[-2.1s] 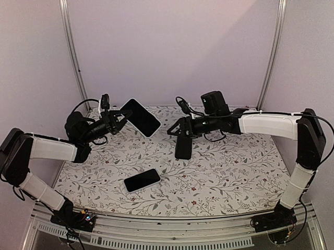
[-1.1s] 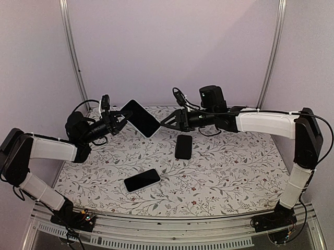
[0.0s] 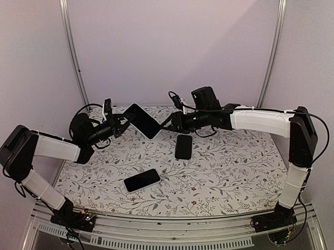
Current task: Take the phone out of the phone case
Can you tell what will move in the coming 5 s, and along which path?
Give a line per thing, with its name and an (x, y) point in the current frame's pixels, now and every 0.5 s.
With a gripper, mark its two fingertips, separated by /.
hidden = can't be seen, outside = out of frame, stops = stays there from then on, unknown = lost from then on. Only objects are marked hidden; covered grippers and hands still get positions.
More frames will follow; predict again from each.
phone in light blue case: (142, 121) (142, 122) (141, 121) (142, 119) (143, 117) (141, 110) (139, 105) stops
robot's left gripper: (135, 117)/(135, 116) (134, 116)/(134, 115) (133, 118)/(133, 117) (133, 116)/(132, 115) (134, 113)/(134, 112) (133, 107)/(132, 106) (130, 103)/(130, 102) (132, 106)/(132, 104) (131, 103)/(130, 102) (130, 101)/(129, 100) (133, 104)/(132, 103)
robot's right gripper: (162, 127)/(169, 129) (162, 126)/(170, 128) (163, 127)/(169, 129) (163, 123)/(169, 126) (165, 122)/(169, 125) (172, 133)/(175, 137) (175, 132)/(179, 137) (162, 117)/(164, 118) (151, 119)/(153, 120) (150, 119)/(151, 119) (149, 120)/(150, 120)

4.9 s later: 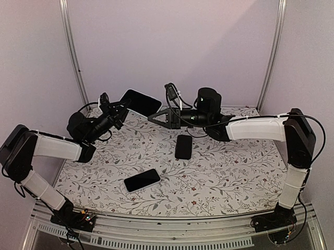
robot's right gripper: (149, 118)/(150, 118) (146, 119)/(148, 117) (150, 119)/(152, 117) (152, 136)/(156, 131) (152, 121)/(155, 119) (151, 117)/(154, 119) stops

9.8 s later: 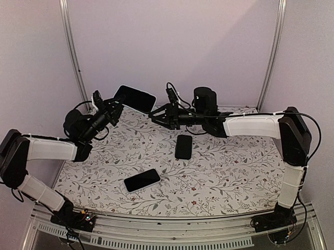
phone in light blue case: (135, 99) (133, 97) (131, 95) (130, 94) (131, 97) (133, 104) (144, 149) stops
robot's left gripper: (126, 98)/(126, 97) (125, 96)/(124, 95) (124, 97)/(123, 96) (122, 96)/(121, 94) (123, 96)/(122, 95) (125, 107)/(124, 105) (142, 139)/(141, 132) (132, 143)/(132, 135) (117, 141)/(119, 133) stops
robot's right gripper: (151, 115)/(154, 119) (150, 109)/(153, 114) (149, 107)/(152, 113) (149, 104)/(150, 108) (149, 103)/(150, 104) (152, 112)/(152, 113) (163, 122)/(163, 122) (156, 128)/(164, 129) (144, 147)/(155, 135) (144, 153)/(153, 139) (143, 155)/(151, 141)

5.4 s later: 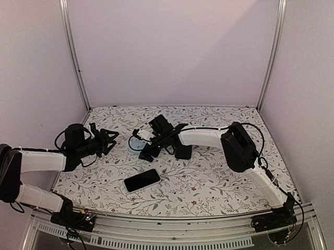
phone in light blue case: (143, 148) (143, 148) (146, 145) (146, 140) (149, 133) (152, 135) (150, 133) (146, 128) (146, 127) (150, 128) (157, 132)
robot's left gripper: (116, 142)/(118, 133) (116, 142)/(118, 134) (118, 144)/(121, 135) (124, 143)/(128, 135) (130, 135)/(131, 128) (134, 132)/(134, 125) (133, 134)/(135, 128) (138, 127)/(137, 120) (140, 129)/(139, 122) (138, 121)/(138, 119) (137, 116)/(137, 116)
robot's right gripper: (141, 158)/(150, 144) (141, 156)/(148, 145) (143, 148)/(150, 146) (146, 137)/(149, 145) (152, 125)/(149, 139) (154, 127)/(151, 142) (153, 123)/(149, 137) (148, 119)/(142, 133) (148, 117)/(141, 132) (149, 115)/(142, 129) (151, 131)/(149, 139)

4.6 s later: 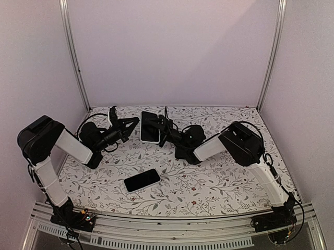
phone in light blue case: (150, 128) (160, 133) (159, 138) (155, 138) (152, 139) (149, 129) (145, 122) (143, 123) (142, 126) stops
robot's left gripper: (138, 119)/(138, 119) (135, 116)/(135, 116) (140, 131)/(141, 125) (144, 129)/(145, 122) (144, 127)/(145, 125) (137, 116)/(137, 114) (132, 109)/(132, 107) (129, 108)/(129, 103) (131, 116)/(132, 111) (136, 117)/(136, 116) (133, 121)/(133, 119)
robot's right gripper: (147, 120)/(143, 129) (153, 131)/(152, 137) (153, 136)/(152, 140) (148, 140)/(148, 143) (146, 139)/(146, 145) (148, 127)/(148, 137) (152, 123)/(152, 128) (150, 123)/(149, 124) (152, 129)/(152, 131) (153, 131)/(153, 133) (154, 123)/(155, 132)

